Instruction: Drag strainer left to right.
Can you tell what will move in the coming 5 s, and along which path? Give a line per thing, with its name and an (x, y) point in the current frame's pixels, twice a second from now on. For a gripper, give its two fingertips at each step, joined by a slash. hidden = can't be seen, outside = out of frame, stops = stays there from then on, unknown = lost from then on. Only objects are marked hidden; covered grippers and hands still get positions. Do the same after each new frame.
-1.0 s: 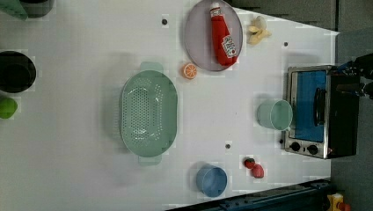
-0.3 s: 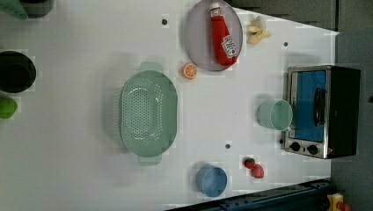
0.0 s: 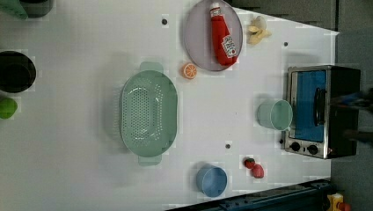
green oval strainer: (148, 114) (148, 114) (148, 114) (148, 114) (150, 114) (155, 112) (163, 111) (186, 110) (208, 110) (227, 110) (243, 110)
black two-finger gripper: (328, 103)/(342, 135) (209, 120)/(226, 153) (165, 110)/(175, 145) (155, 105)/(160, 136) (154, 103)/(157, 130) (155, 100)/(158, 127) (167, 99)/(170, 126) (189, 99)/(191, 124) (210, 99)/(213, 123) (229, 99)/(232, 122) (244, 99)/(247, 122)

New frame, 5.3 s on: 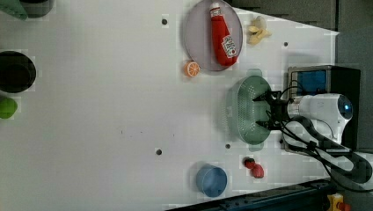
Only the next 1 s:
black two-finger gripper: (252, 100)/(255, 122) (261, 94)/(268, 117) (269, 89)/(280, 112)

